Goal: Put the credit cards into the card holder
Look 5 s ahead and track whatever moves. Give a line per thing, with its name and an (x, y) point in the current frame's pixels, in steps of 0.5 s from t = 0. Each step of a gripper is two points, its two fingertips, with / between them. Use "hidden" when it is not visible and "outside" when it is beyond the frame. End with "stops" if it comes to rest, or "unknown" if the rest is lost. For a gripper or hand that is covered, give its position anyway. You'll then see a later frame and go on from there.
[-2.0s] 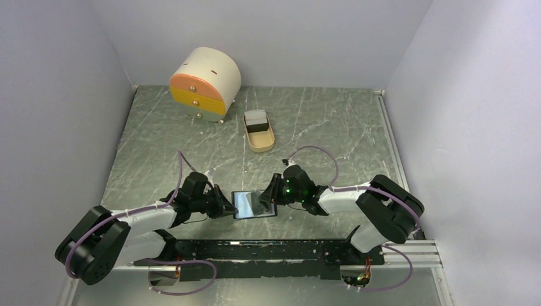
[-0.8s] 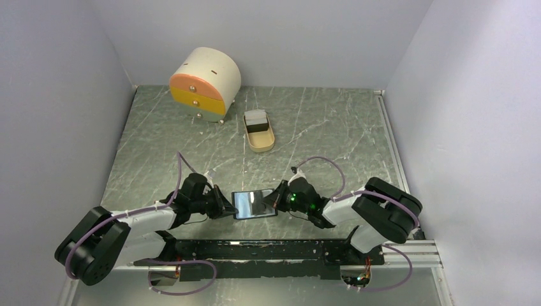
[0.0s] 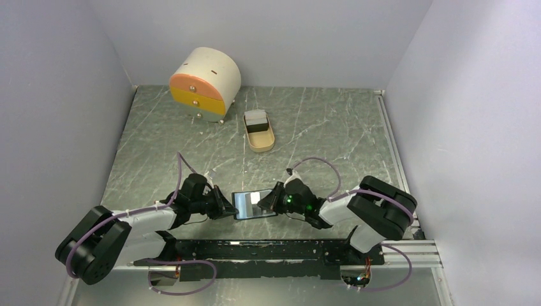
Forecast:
robot's left gripper: (237, 211)/(237, 211) (238, 210)/(238, 209) (238, 209)/(239, 208) (238, 210)/(239, 209) (240, 206)/(241, 206) (242, 205)/(242, 205) (246, 204)/(247, 203) stops

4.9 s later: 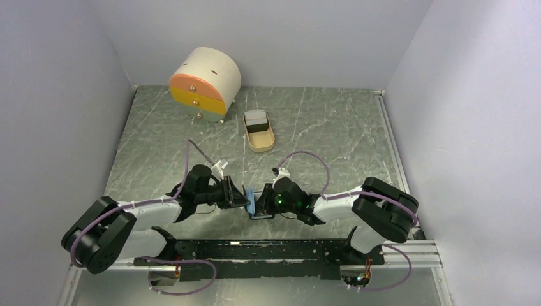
tan oval card tray: (259, 131) (259, 131) (259, 131) (259, 131) (259, 131) (259, 131) (259, 131) (259, 131) (259, 132) (264, 141) (267, 150)
black credit card with small logo: (258, 128) (258, 128) (258, 128) (258, 128) (258, 128) (258, 128) (258, 128) (258, 128) (259, 129) (264, 137) (266, 146)
robot's right gripper: (253, 206)/(256, 206) (254, 206)/(257, 206) (259, 204)/(262, 204) (266, 192)/(271, 192) (250, 202)/(253, 201) (250, 189)/(258, 187) (268, 132)/(279, 132) (270, 139)/(277, 138) (273, 141)/(275, 141) (280, 148)/(282, 148) (280, 162)/(283, 163)

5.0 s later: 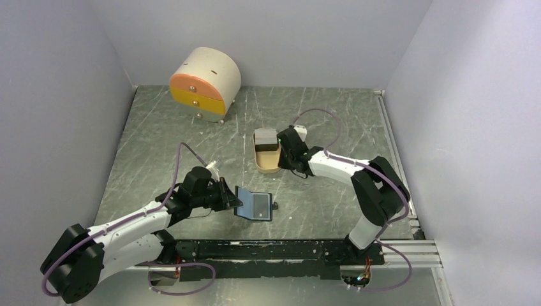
black credit card with small logo: (266, 147) (263, 155) (264, 166) stops
robot's right gripper: (280, 163)/(282, 164) (271, 173)/(283, 175) (270, 163)/(294, 159) (266, 165)/(277, 144) (266, 171)/(268, 149) (266, 164)/(268, 147) (265, 155)/(268, 140) (262, 147)/(267, 132) (260, 156)/(265, 133) (262, 157)/(266, 136) (264, 150)/(267, 135)

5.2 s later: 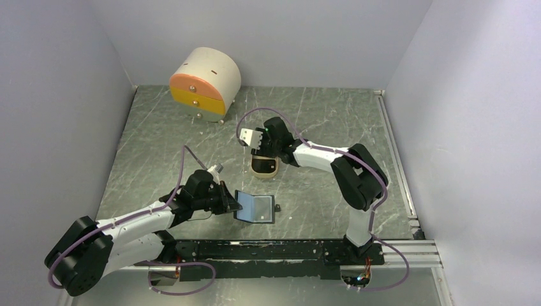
black credit card: (265, 153) (265, 151) (265, 149) (265, 147) (265, 143) (267, 161) (268, 187) (265, 202) (262, 205) stops
robot's right gripper: (264, 148)/(267, 137) (265, 147)/(266, 138) (265, 142)/(267, 135) (265, 140)/(265, 140) (265, 136)/(265, 136) (267, 147)/(267, 147) (270, 189)/(270, 189) (264, 199)/(264, 199) (259, 201)/(259, 201) stops

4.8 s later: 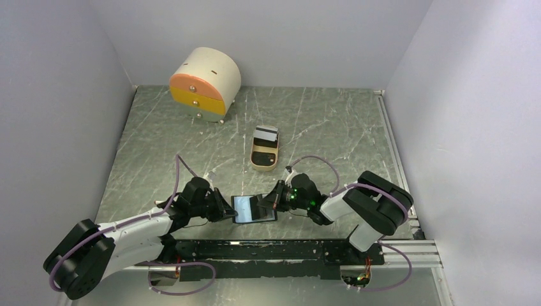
black credit card: (260, 206) (261, 206) (261, 207) (259, 207) (256, 207) (254, 207) (251, 207) (248, 208) stops
robot's right gripper: (258, 203)/(258, 203) (260, 203)/(260, 203) (258, 204)/(258, 204) (256, 202)/(259, 204) (257, 200)/(262, 201) (256, 202)/(262, 203) (253, 204)/(260, 204) (249, 205)/(254, 206) (251, 209)/(253, 210) stops

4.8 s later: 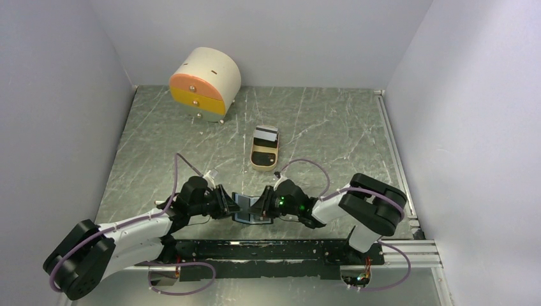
black card holder with blue sleeves: (253, 209) (254, 209) (255, 208) (256, 208) (257, 208) (258, 208) (260, 208) (260, 206) (260, 203) (263, 203) (265, 204)
robot's left gripper: (240, 210)/(243, 209) (241, 209)/(242, 208) (242, 205)/(243, 205) (244, 206)/(244, 206) (248, 206)/(248, 206) (249, 206)/(249, 206) (249, 206)/(250, 206) (245, 206)/(245, 206) (248, 199)/(248, 199) (256, 202)/(256, 202) (257, 202)/(257, 202)
robot's right gripper: (248, 210)/(250, 211) (255, 209)/(257, 209) (253, 208)/(256, 208) (252, 208)/(254, 208) (251, 208)/(254, 208) (252, 207)/(256, 207) (264, 201)/(271, 201) (265, 189)/(274, 188) (267, 195)/(271, 194) (264, 199)/(267, 199) (269, 197)/(276, 198)

